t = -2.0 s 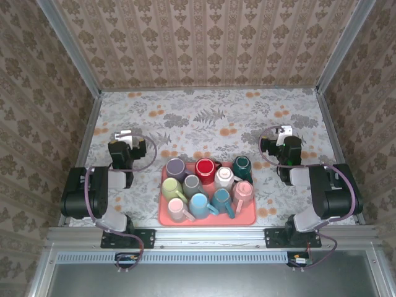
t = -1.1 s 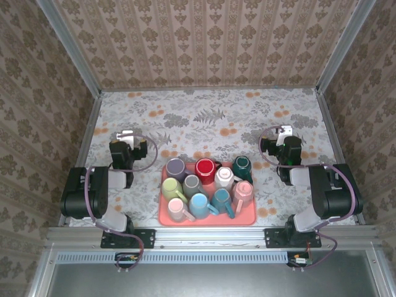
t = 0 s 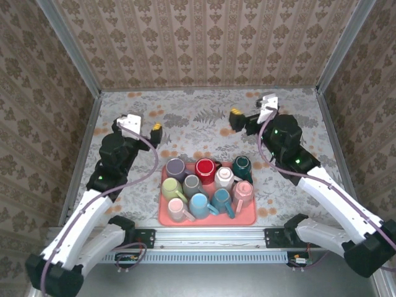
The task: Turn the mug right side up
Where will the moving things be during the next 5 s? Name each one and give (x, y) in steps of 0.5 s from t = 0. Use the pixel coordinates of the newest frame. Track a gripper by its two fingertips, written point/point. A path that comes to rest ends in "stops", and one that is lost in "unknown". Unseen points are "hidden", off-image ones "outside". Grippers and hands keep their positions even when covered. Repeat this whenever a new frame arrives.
dark green mug: (242, 169) (242, 169) (242, 169) (242, 169) (242, 169) (242, 169) (243, 167) (245, 157) (240, 133) (228, 105) (219, 97)
robot's left gripper: (129, 117)/(156, 123) (128, 146)/(154, 147) (140, 157)/(163, 156) (140, 158)/(163, 156) (132, 156)/(156, 154) (121, 155)/(146, 152) (119, 155)/(144, 151) (121, 156)/(145, 153) (137, 150)/(159, 149) (171, 132)/(183, 133) (194, 115)/(198, 114)
robot's right gripper: (235, 108)/(260, 101) (243, 131)/(268, 129) (235, 163)/(259, 167) (231, 158)/(253, 164) (233, 160)/(252, 168) (234, 161)/(250, 168) (236, 160)/(252, 166) (239, 151)/(256, 156) (238, 125)/(252, 133) (233, 97)/(239, 110) (223, 87)/(224, 102)

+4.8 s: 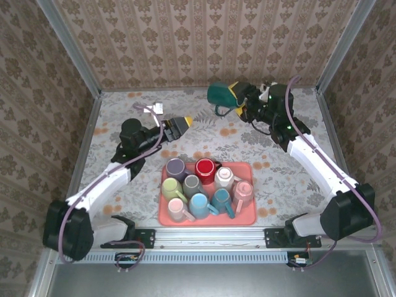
dark green mug: (223, 97) (214, 97) (214, 95) (213, 93) (202, 95) (192, 97) (180, 102) (163, 122) (164, 127) (166, 121) (170, 118)
robot's left gripper: (184, 120)/(191, 119) (205, 110)/(204, 109) (192, 110)/(192, 109) (205, 113)/(206, 112) (207, 108)/(207, 108) (201, 111)/(201, 110) (175, 112)/(176, 112) (156, 132)/(159, 132) (158, 135)/(160, 135) (161, 127)/(163, 127) (164, 123)/(167, 123)
robot's right gripper: (230, 89)/(233, 103) (221, 88)/(220, 104) (224, 85)/(223, 101) (222, 83)/(220, 99) (222, 86)/(218, 102) (220, 89)/(219, 109) (230, 106)/(242, 120) (228, 121)/(246, 126) (221, 131)/(239, 129) (222, 133)/(241, 131) (222, 135)/(240, 133)

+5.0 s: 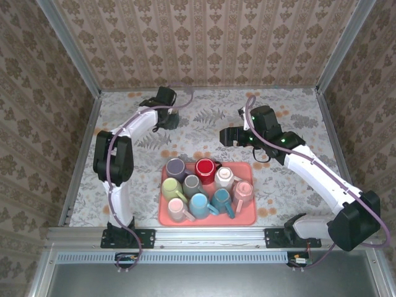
salmon pink mug: (243, 194) (243, 194) (243, 194) (243, 194) (243, 194) (243, 194) (243, 194) (241, 195) (242, 195) (247, 189) (254, 171)
robot's left gripper: (164, 123)/(167, 123) (161, 121)/(170, 123) (155, 119)/(166, 121) (159, 120)/(171, 122) (155, 128)/(167, 129) (151, 138)/(165, 140) (147, 138)/(161, 139) (143, 137)/(157, 139) stops
robot's right gripper: (222, 135)/(240, 133) (220, 134)/(239, 132) (217, 134)/(236, 131) (213, 140)/(232, 134) (216, 168)/(235, 157) (235, 178)/(258, 177) (235, 186)/(258, 190) (230, 189)/(251, 194) (234, 190)/(251, 194) (240, 185)/(258, 189) (249, 168)/(268, 172)

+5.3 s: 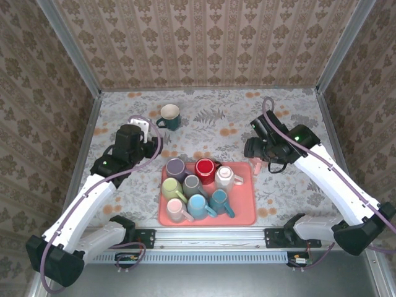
salmon pink mug: (258, 154) (239, 126) (216, 110) (208, 100) (206, 99) (205, 102) (199, 108) (194, 114) (190, 120) (192, 121) (193, 121)
robot's left gripper: (144, 137)/(158, 139) (156, 136)/(169, 137) (184, 124)/(190, 121) (197, 115)/(197, 110) (199, 111)/(198, 109) (198, 113)/(198, 112) (189, 117)/(189, 116) (178, 121)/(180, 121) (181, 128)/(183, 128) (186, 126)/(188, 127) (187, 122)/(189, 123)
robot's right gripper: (251, 151)/(271, 154) (232, 121)/(250, 125) (217, 105)/(227, 114) (213, 95)/(217, 105) (211, 95)/(213, 104) (209, 96)/(212, 107) (211, 104)/(220, 115) (222, 113)/(237, 121) (231, 118)/(249, 123) (234, 121)/(254, 125) (235, 126)/(254, 130)

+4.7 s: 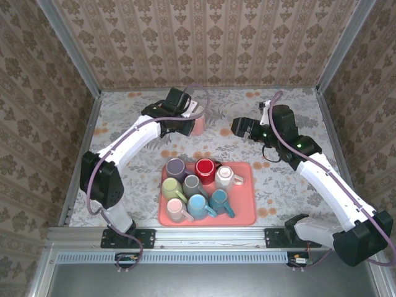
robot's left gripper: (187, 125)/(189, 126) (188, 120)/(190, 121) (185, 124)/(187, 125) (181, 122)/(189, 125) (178, 116)/(188, 119) (157, 128)/(168, 131) (154, 140)/(165, 143) (149, 141)/(161, 143) (154, 143)/(166, 146) stops
robot's right gripper: (235, 123)/(254, 127) (235, 126)/(254, 130) (235, 126)/(254, 130) (235, 126)/(254, 130) (231, 132)/(250, 132) (216, 167)/(234, 154) (223, 181)/(234, 160) (229, 187)/(233, 163) (221, 183)/(225, 161) (219, 181)/(224, 160) (221, 180)/(227, 163)

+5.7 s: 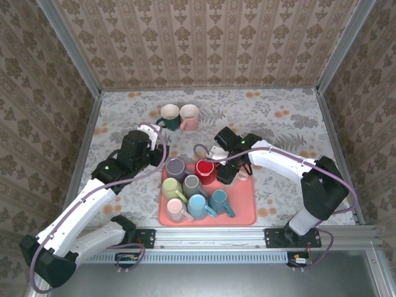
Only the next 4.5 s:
white faceted mug: (230, 174) (230, 174) (239, 161) (228, 129) (215, 114) (206, 108) (203, 107) (200, 109) (198, 109) (196, 109)
robot's left gripper: (153, 143)/(165, 146) (153, 143)/(165, 146) (154, 144)/(166, 147) (159, 141)/(175, 144) (179, 134)/(186, 135) (188, 126)/(190, 124) (188, 123)/(189, 120) (186, 126)/(189, 126) (188, 126)/(191, 125) (189, 121)/(189, 121)
robot's right gripper: (223, 178)/(230, 163) (223, 176)/(230, 163) (233, 157)/(247, 151) (234, 113)/(245, 119) (220, 105)/(225, 115) (211, 102)/(213, 112) (211, 99)/(213, 109) (208, 102)/(211, 112) (206, 104)/(208, 114) (205, 100)/(205, 110)

